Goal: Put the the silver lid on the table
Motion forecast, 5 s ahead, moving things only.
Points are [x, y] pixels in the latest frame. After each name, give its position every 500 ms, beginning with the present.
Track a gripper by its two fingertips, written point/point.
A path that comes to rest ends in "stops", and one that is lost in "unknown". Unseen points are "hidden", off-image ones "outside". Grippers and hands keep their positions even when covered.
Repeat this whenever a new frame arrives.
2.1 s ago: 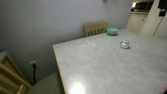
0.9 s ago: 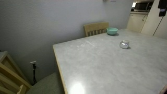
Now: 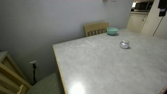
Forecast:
black robot gripper: [162, 16]/[166, 11] [162, 16]/[166, 11] [162, 16]/[166, 11] [162, 16]/[166, 11] [162, 16]/[166, 11] [162, 16]/[166, 11] [159, 12]/[165, 7] [156, 12]/[164, 6] [145, 11]/[153, 7] [140, 12]/[148, 10] [140, 13]/[147, 11]

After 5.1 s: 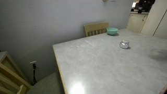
black robot gripper: [140, 13]/[147, 11] [137, 17]/[144, 16] [136, 19]/[142, 17] [132, 17]/[138, 18] [128, 21]/[134, 23] [127, 24]/[133, 26] [125, 26]/[132, 28] [123, 31]/[131, 32] [120, 35]/[128, 37] [116, 39]/[125, 40] [116, 39]/[126, 40]

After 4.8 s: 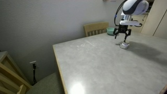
black robot gripper: [115, 39]/[125, 40] [118, 39]/[128, 40] [118, 40]/[129, 41] [119, 40]/[131, 41] [120, 39]/[132, 41] [121, 39]/[132, 41] [120, 41]/[132, 43] [120, 43]/[131, 45] [118, 44]/[130, 46] [118, 43]/[129, 45] [117, 43]/[128, 44]

